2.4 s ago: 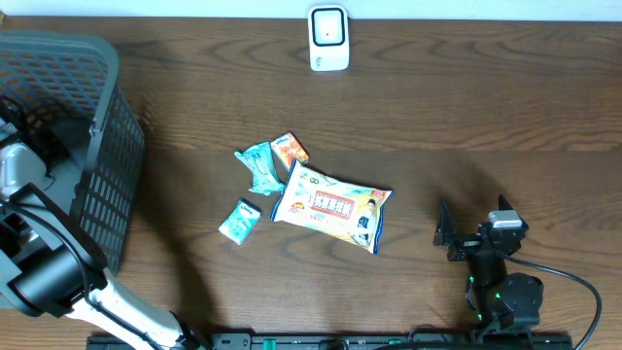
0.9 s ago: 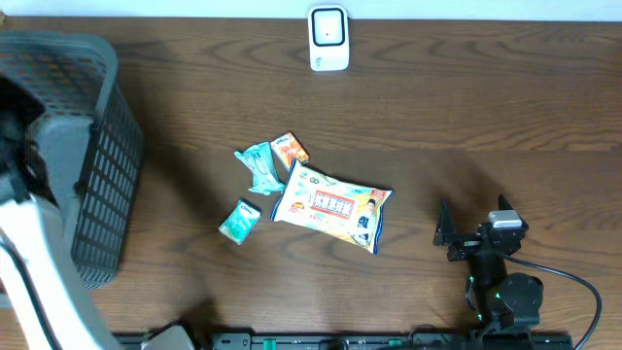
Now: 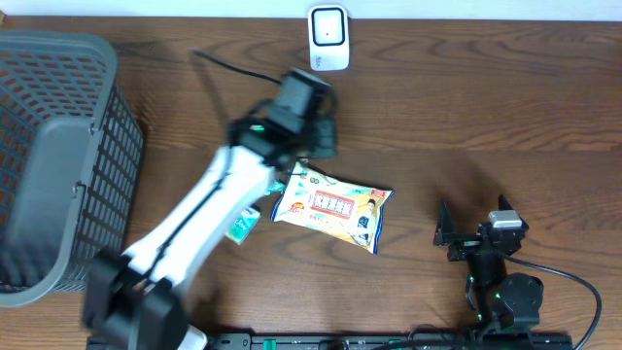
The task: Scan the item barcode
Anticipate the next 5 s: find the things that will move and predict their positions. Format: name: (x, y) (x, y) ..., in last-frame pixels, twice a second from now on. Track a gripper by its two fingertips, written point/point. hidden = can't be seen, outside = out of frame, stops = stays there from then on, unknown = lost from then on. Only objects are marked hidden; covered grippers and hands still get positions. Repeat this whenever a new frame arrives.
robot's left gripper: (317, 135)/(323, 135) (387, 154)/(393, 154) (395, 147)/(401, 147) (386, 152)/(407, 152) (347, 132)/(380, 139) (184, 131)/(229, 128) (150, 133)/(205, 129) stops
robot's right gripper: (443, 201)/(496, 197) (443, 201)/(496, 197) (443, 201)/(496, 197) (443, 201)/(496, 197) (443, 201)/(496, 197) (443, 201)/(496, 197) (443, 201)/(496, 197) (429, 203)/(480, 191) (423, 176)/(471, 166) (400, 157)/(435, 152) (405, 163)/(435, 169)

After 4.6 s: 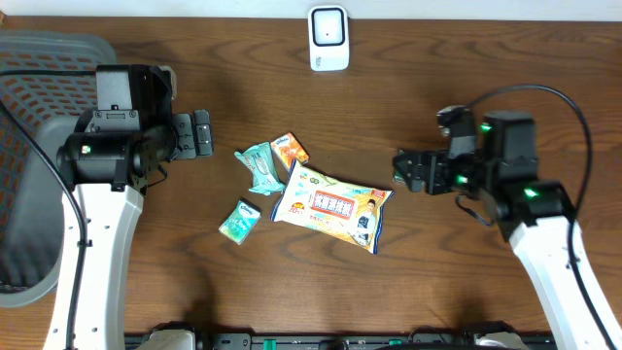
small dark green box with round white label: (411, 167) (409, 166) (407, 164) (403, 163) (399, 161) (393, 159) (380, 155) stops
robot's left gripper: (151, 134)/(205, 129) (151, 134)/(205, 129) (151, 134)/(205, 129) (151, 134)/(205, 129) (151, 134)/(205, 129) (165, 137)/(217, 131) (231, 143)/(258, 141) (327, 143)/(329, 143) (367, 147)/(368, 147) (373, 162)/(374, 162) (372, 161)/(373, 161)
robot's right gripper: (394, 160)/(427, 157) (407, 169)/(435, 176) (403, 176)/(426, 182) (412, 166)/(412, 166) (407, 166)/(418, 168) (399, 164)/(405, 166) (392, 160)/(392, 160) (388, 160)/(395, 162) (385, 159)/(395, 163) (385, 159)/(395, 163) (381, 156)/(397, 163)

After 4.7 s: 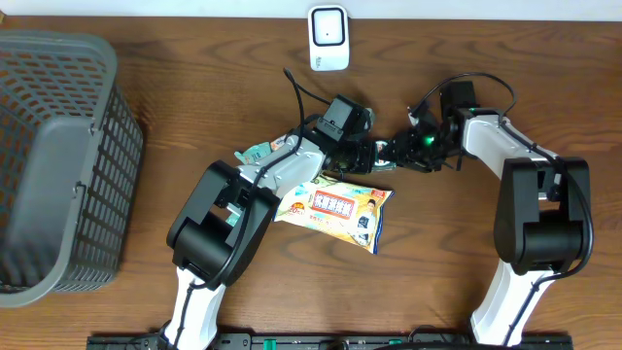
small dark green box with round white label: (380, 155) (378, 152) (374, 152) (386, 157) (401, 166) (405, 176) (405, 176) (405, 176) (405, 176) (399, 170) (378, 154)
robot's left gripper: (371, 162)/(373, 162) (370, 162)/(372, 162) (363, 162)/(364, 162) (353, 163)/(355, 163) (316, 157)/(318, 156) (309, 159)/(314, 158) (297, 147)/(306, 146) (280, 130)/(296, 128) (198, 116)/(227, 107) (187, 120)/(236, 106) (187, 120)/(236, 106)
robot's right gripper: (381, 157)/(396, 163) (385, 155)/(401, 163) (380, 150)/(396, 157) (372, 161)/(375, 162) (404, 170)/(409, 169) (400, 180)/(411, 176) (396, 169)/(414, 165) (397, 161)/(419, 156) (407, 177)/(416, 175) (405, 170)/(406, 170) (371, 148)/(372, 147)

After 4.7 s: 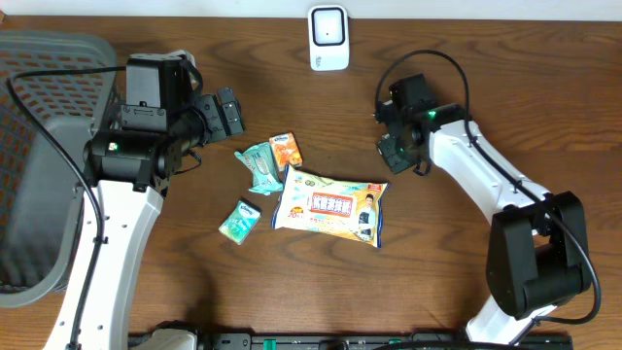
small dark green box with round white label: (389, 156) (371, 153) (353, 150) (335, 148) (335, 154) (335, 159) (334, 165) (332, 165) (330, 164) hidden hidden
robot's right gripper: (396, 155)/(397, 154) (361, 148)/(361, 147) (353, 148)/(353, 147) (342, 151)/(348, 134) (334, 153)/(344, 142) (345, 143)/(352, 142) (336, 155)/(356, 159) (318, 156)/(348, 161) (308, 159)/(338, 158) (313, 165)/(335, 162) (326, 152)/(341, 151)

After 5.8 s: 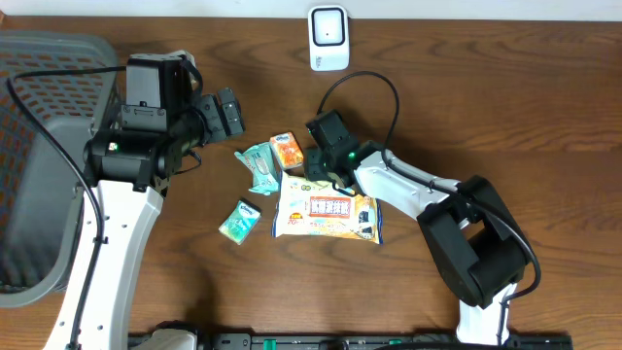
small dark green box with round white label: hidden (326, 167) (368, 153) (371, 159) (371, 162) (369, 161) (355, 157) stops
robot's right gripper: (308, 163)/(329, 161) (319, 157)/(340, 156) (362, 139)/(385, 146) (364, 149)/(387, 154) (364, 160)/(385, 164) (357, 154)/(376, 161) (351, 107)/(372, 126) (332, 131)/(377, 134) (330, 146)/(370, 143) (341, 159)/(372, 160) (340, 157)/(360, 161)

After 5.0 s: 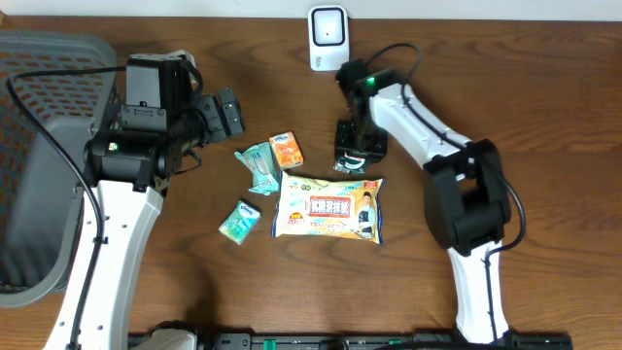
small dark green box with round white label: (351, 159) (339, 134) (328, 128) (319, 130) hidden hidden hidden hidden hidden (478, 158) (489, 164)
robot's right gripper: (340, 157)/(360, 161) (334, 121)/(343, 141) (325, 115)/(332, 137) (314, 127)/(329, 133) (321, 45)/(344, 44) (321, 8)/(344, 7) (323, 10)/(346, 6) (329, 26)/(351, 19) (378, 85)/(403, 80) (445, 139)/(469, 144) (483, 159)/(523, 183)

